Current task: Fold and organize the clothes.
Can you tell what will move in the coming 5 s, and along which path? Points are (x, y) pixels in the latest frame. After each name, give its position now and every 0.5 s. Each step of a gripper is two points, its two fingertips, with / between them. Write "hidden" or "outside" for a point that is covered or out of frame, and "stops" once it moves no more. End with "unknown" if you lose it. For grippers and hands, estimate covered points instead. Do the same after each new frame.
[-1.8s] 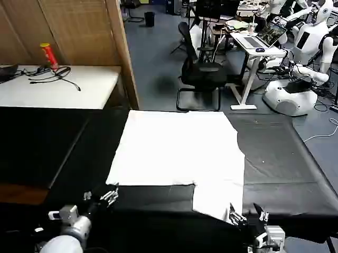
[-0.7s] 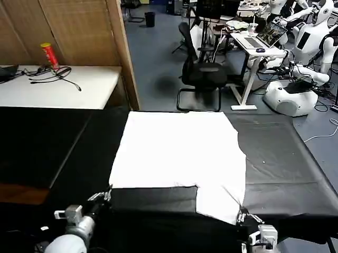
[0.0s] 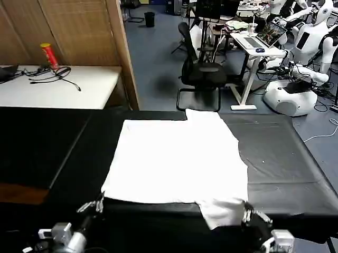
white T-shirt: (181, 164) (181, 152) (181, 148) (181, 147) (181, 147) (181, 148) (181, 148) (181, 154) (177, 165) (175, 169) (175, 169)
left gripper: (102, 192)/(105, 191) (112, 168)/(115, 166) (112, 159)/(114, 156) (109, 158)/(116, 156) (106, 163)/(119, 162) (102, 169)/(122, 168) (106, 171)/(116, 170) (103, 181)/(106, 179) (91, 198)/(99, 197) (89, 186)/(103, 185) (93, 152)/(111, 151)
right gripper: (243, 201)/(246, 202) (243, 166)/(246, 167) (238, 158)/(241, 159) (236, 160)/(242, 160) (235, 167)/(246, 166) (234, 174)/(250, 172) (237, 177)/(245, 177) (243, 188)/(246, 188) (243, 200)/(249, 199) (235, 183)/(246, 181) (226, 148)/(240, 145)

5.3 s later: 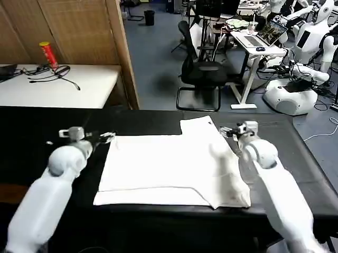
white T-shirt: (175, 169) (175, 169) (175, 169) (176, 168) (175, 167) (174, 172) (174, 178) (173, 180) stops
left gripper: (96, 132)/(117, 131) (104, 135)/(119, 136) (111, 137)/(117, 137) (115, 137)/(118, 136) (110, 133)/(113, 132) (107, 146)/(110, 144) (104, 162)/(106, 160) (102, 173)/(105, 172) (94, 168)/(109, 169) (94, 162)/(114, 163) (101, 161)/(116, 161)
right gripper: (220, 127)/(236, 124) (210, 127)/(221, 121) (208, 126)/(217, 122) (213, 124)/(215, 124) (220, 125)/(222, 125) (228, 140)/(231, 140) (230, 159)/(233, 159) (231, 170)/(233, 170) (228, 167)/(241, 163) (225, 160)/(242, 155) (222, 154)/(237, 152)

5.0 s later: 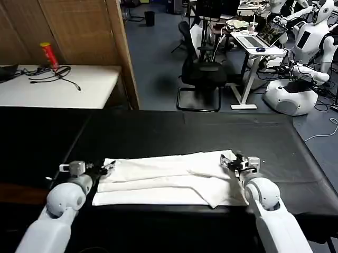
white T-shirt: (173, 180) (176, 178) (182, 177) (184, 177) (184, 177) (184, 177) (178, 176) (151, 174) (149, 173) (157, 174) (166, 175)
left gripper: (101, 161)/(116, 161) (110, 157)/(112, 155) (110, 151)/(118, 151) (101, 152)/(119, 155) (102, 161)/(123, 161) (110, 167)/(121, 166) (109, 169)/(112, 168) (85, 159)/(89, 157) (104, 156)/(108, 155) (141, 158)/(145, 158) (177, 159)/(183, 162)
right gripper: (222, 154)/(237, 152) (228, 152)/(233, 152) (237, 153)/(245, 153) (236, 152)/(254, 151) (238, 151)/(259, 150) (238, 149)/(259, 148) (238, 148)/(260, 147) (239, 149)/(260, 147) (238, 153)/(259, 152) (234, 157)/(256, 156) (231, 162)/(252, 160)

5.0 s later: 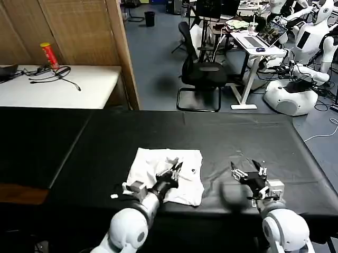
white T-shirt: (166, 175) (167, 175) (168, 175) (169, 176) (169, 176) (169, 176) (169, 176) (169, 176) (170, 176) (171, 176) (177, 179)
left gripper: (177, 159)/(183, 162) (163, 153)/(175, 157) (149, 147)/(166, 153) (133, 144)/(155, 150) (121, 145)/(143, 150) (120, 148)/(141, 153) (117, 150)/(139, 155) (115, 153)/(138, 156) (113, 155)/(136, 157) (112, 156)/(135, 159) (112, 161)/(136, 161)
right gripper: (231, 162)/(252, 160) (218, 162)/(237, 158) (204, 163)/(222, 156) (189, 165)/(206, 156) (187, 161)/(204, 152) (197, 156)/(213, 147) (185, 167)/(198, 158) (173, 178)/(182, 169) (182, 182)/(188, 177) (196, 185)/(200, 185) (200, 210)/(218, 194)

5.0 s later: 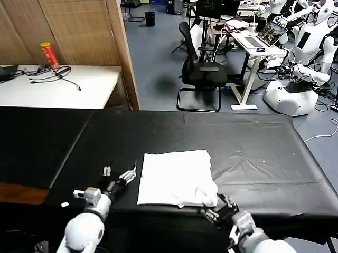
white T-shirt: (177, 179) (177, 179) (177, 179) (169, 177) (125, 169) (87, 159) (99, 162) (115, 172) (115, 172) (129, 172) (163, 171)
left gripper: (112, 161)/(136, 161) (124, 173)/(146, 168) (133, 177)/(153, 171) (135, 172)/(141, 168) (96, 156)/(99, 155) (76, 145)/(81, 147) (114, 148)/(125, 153) (127, 147)/(147, 160) (112, 142)/(134, 155) (104, 140)/(128, 149) (99, 142)/(122, 148)
right gripper: (200, 210)/(218, 194) (214, 179)/(233, 171) (216, 163)/(238, 157) (219, 159)/(240, 152) (220, 159)/(242, 153) (220, 162)/(241, 157) (207, 170)/(227, 164) (174, 178)/(192, 171) (147, 180)/(161, 174) (157, 176)/(165, 175) (196, 168)/(199, 169)

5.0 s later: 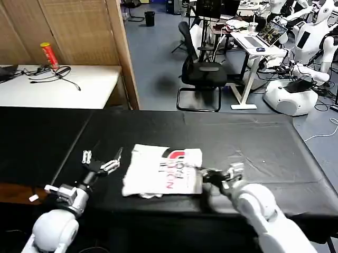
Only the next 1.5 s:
white T-shirt: (163, 171) (172, 170) stops
left gripper: (99, 142)/(122, 148) (99, 150)/(122, 152) (93, 168)/(119, 169) (84, 190)/(112, 190)
right gripper: (196, 168)/(199, 169) (210, 174)/(225, 168) (222, 183)/(243, 179) (232, 201)/(257, 200)

